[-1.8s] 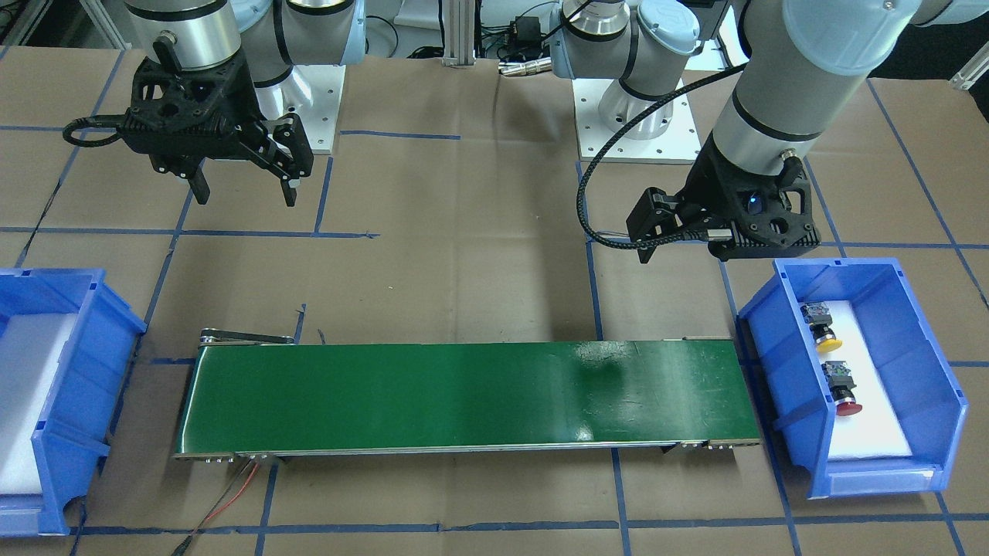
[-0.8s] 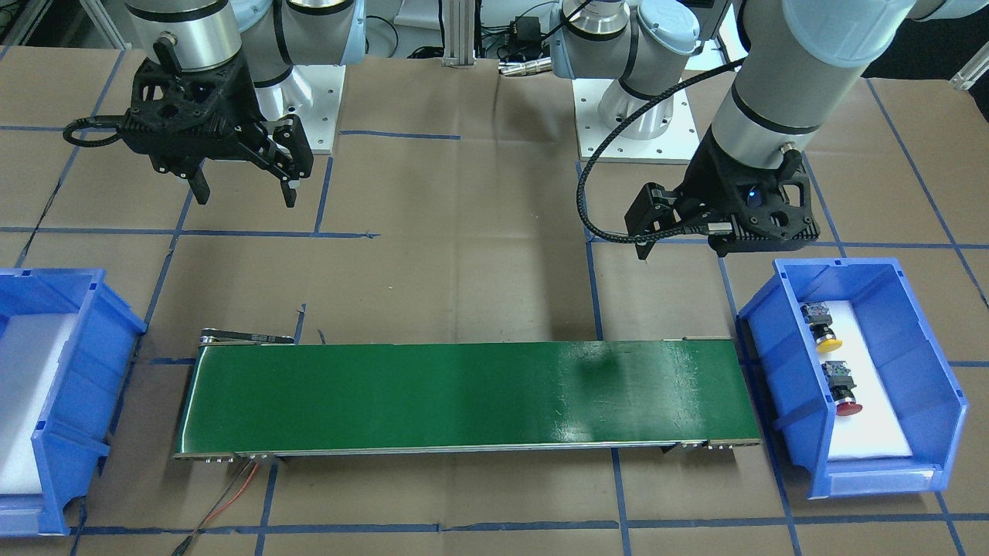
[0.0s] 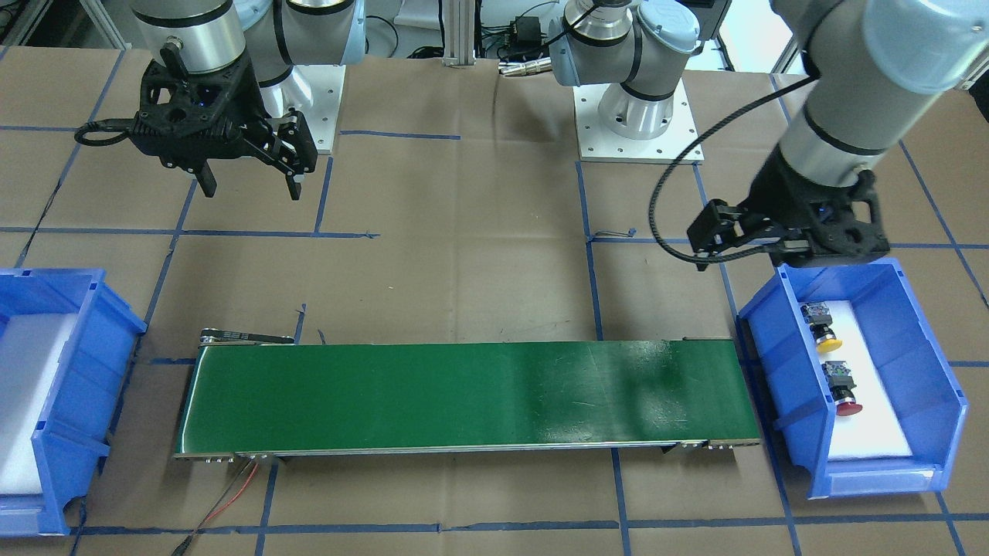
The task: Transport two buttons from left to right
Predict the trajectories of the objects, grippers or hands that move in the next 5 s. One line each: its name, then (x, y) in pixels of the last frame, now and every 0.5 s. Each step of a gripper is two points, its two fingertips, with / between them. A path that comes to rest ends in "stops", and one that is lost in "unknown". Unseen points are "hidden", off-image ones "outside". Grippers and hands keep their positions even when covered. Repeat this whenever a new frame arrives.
yellow push button: (822, 327) (822, 327) (822, 327) (822, 327) (822, 327) (822, 327) (822, 327) (822, 327) (847, 322) (879, 314) (901, 310)
robot's left gripper: (820, 265)/(753, 270) (915, 259)/(852, 260) (930, 263)/(870, 261) (898, 302)/(842, 302) (859, 322)/(807, 323) (846, 332)/(795, 333) (840, 332)/(792, 333) (826, 332)/(804, 333) (854, 325)/(831, 325) (915, 304)/(889, 303) (876, 324)/(847, 323)

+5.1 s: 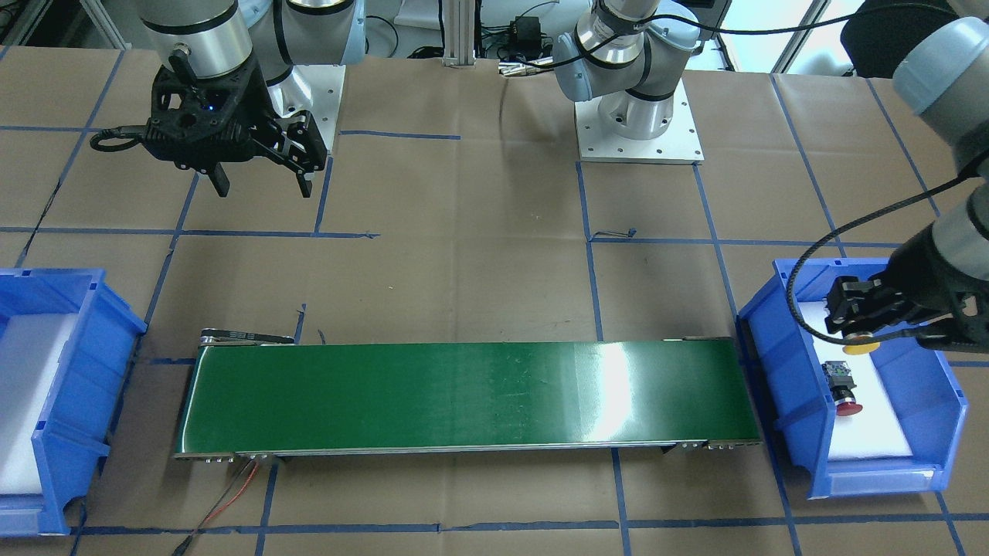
yellow push button: (856, 326) (797, 334) (750, 361) (704, 389) (681, 399) (668, 399) (655, 400) (638, 400) (621, 400) (601, 400) (587, 401)
robot's left gripper: (853, 330)/(824, 328) (744, 342)/(716, 341) (711, 372)/(684, 370) (699, 398)/(672, 397) (715, 398)/(665, 395) (748, 351)/(680, 346) (771, 327)/(700, 322) (838, 334)/(768, 331) (911, 346)/(846, 340) (914, 370)/(853, 364) (899, 391)/(843, 385)

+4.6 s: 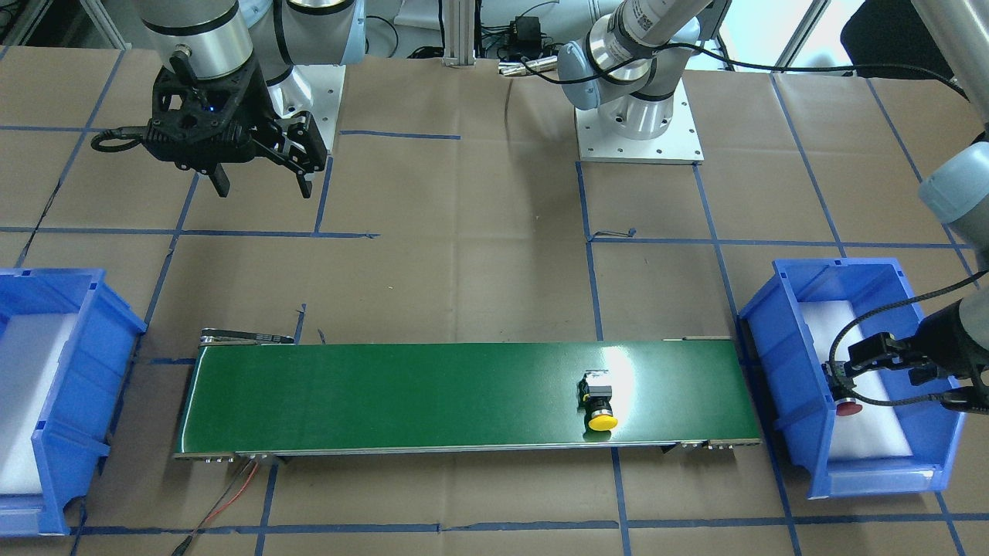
yellow push button: (598, 400) (585, 401) (572, 401) (556, 402) (538, 402) (520, 402) (506, 403) (493, 403) (479, 403) (463, 403) (445, 404)
red push button: (842, 388) (842, 388) (842, 388) (848, 386) (860, 382) (892, 353) (905, 330) (844, 341) (781, 353) (739, 364) (724, 373)
robot's left gripper: (912, 374)/(851, 368) (897, 392)/(841, 386) (875, 390)/(820, 384) (863, 390)/(814, 385) (854, 386)/(829, 384) (903, 352)/(875, 350) (904, 327)/(874, 325) (805, 343)/(773, 342) (756, 351)/(725, 351) (732, 369)/(703, 369) (716, 383)/(689, 383)

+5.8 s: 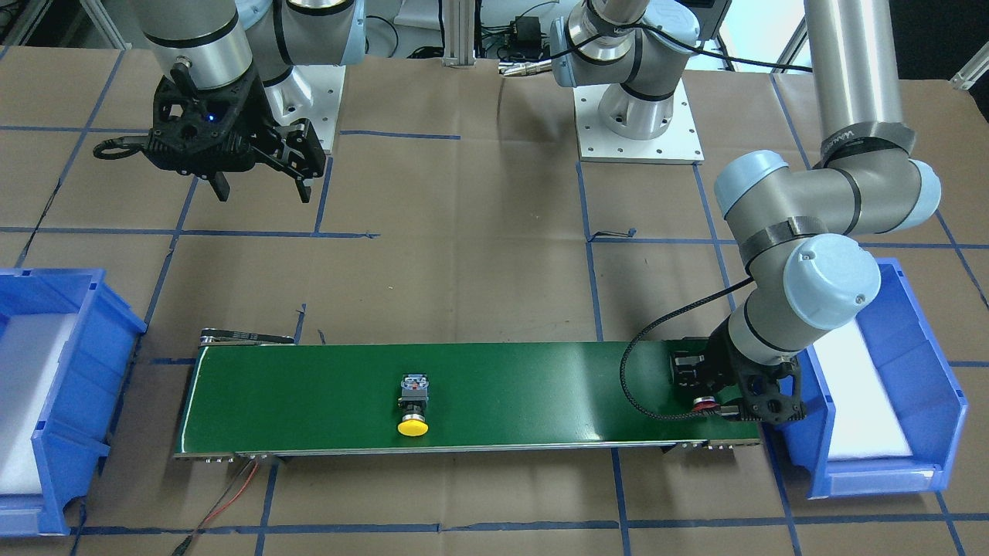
yellow push button: (414, 405) (400, 405) (382, 406) (365, 406) (352, 406) (336, 406) (320, 407) (303, 407) (261, 404) (144, 391) (27, 378)
red push button: (700, 388) (687, 389) (668, 390) (651, 391) (638, 391) (625, 391) (610, 391) (594, 392) (580, 392) (568, 392) (556, 392)
robot's left gripper: (710, 385)/(683, 386) (741, 380)/(680, 381) (741, 321)/(675, 320) (716, 250)/(647, 249) (718, 229)/(648, 228) stops
robot's right gripper: (303, 200)/(229, 199) (304, 204)/(230, 203) (302, 242)/(227, 242) (307, 268)/(233, 268) (317, 320)/(249, 319) (328, 381)/(260, 380) (338, 415)/(273, 414) (330, 422)/(269, 420) (303, 428)/(276, 427) (218, 431)/(191, 430) outside

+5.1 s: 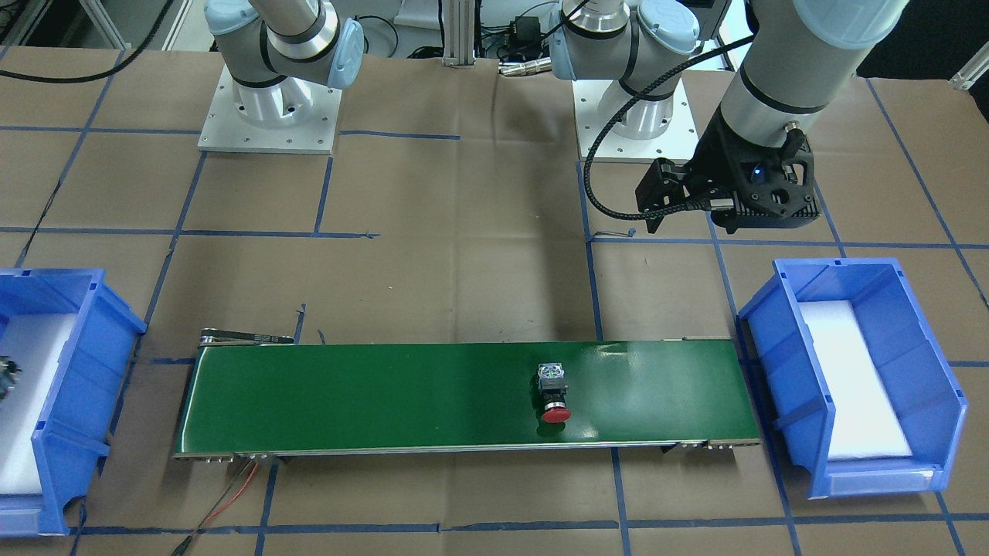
yellow push button: (0, 375) (11, 373) (21, 372) (31, 367) (39, 361) stops
red push button: (553, 392) (536, 393) (520, 394) (504, 394) (490, 394) (477, 394) (463, 395) (449, 395) (436, 395) (422, 395) (408, 396)
robot's right gripper: outside outside (33, 392)/(8, 394) (44, 379)/(20, 380) (56, 370)/(32, 371) (58, 368)/(11, 369) (17, 349)/outside (39, 349)/outside (170, 335)/(84, 338) (242, 323)/(160, 322) (245, 322)/(161, 320)

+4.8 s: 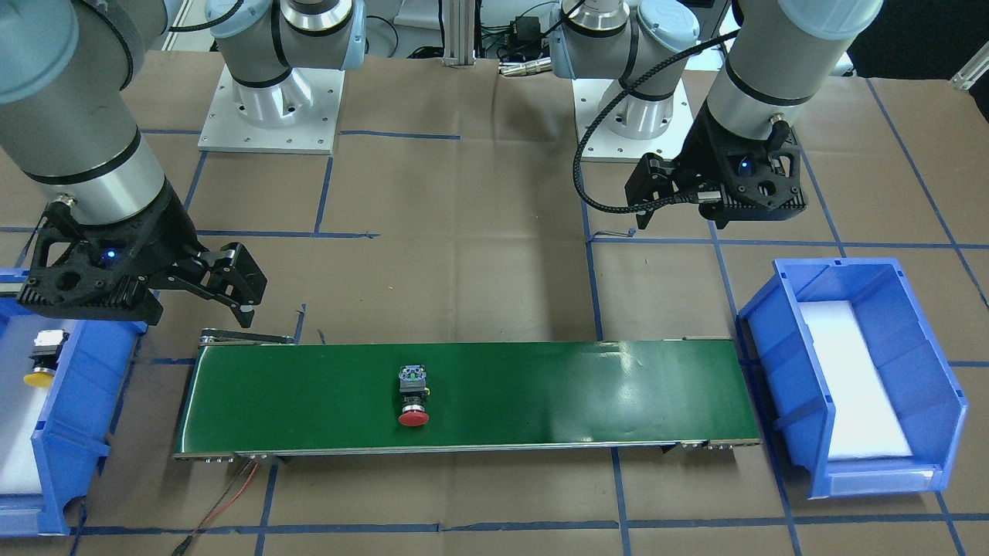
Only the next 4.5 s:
red push button: (413, 395) (399, 396) (384, 397) (368, 397) (352, 397) (335, 398) (318, 398) (293, 394) (267, 389) (241, 384)
robot's right gripper: (245, 322)/(161, 319) (246, 325)/(163, 322) (258, 340)/(178, 337) (275, 376)/(202, 375) (300, 402)/(232, 401) (343, 412)/(278, 411) (349, 413)/(287, 412) (342, 415)/(294, 414) (318, 413)/(291, 413) (224, 396)/(194, 395)

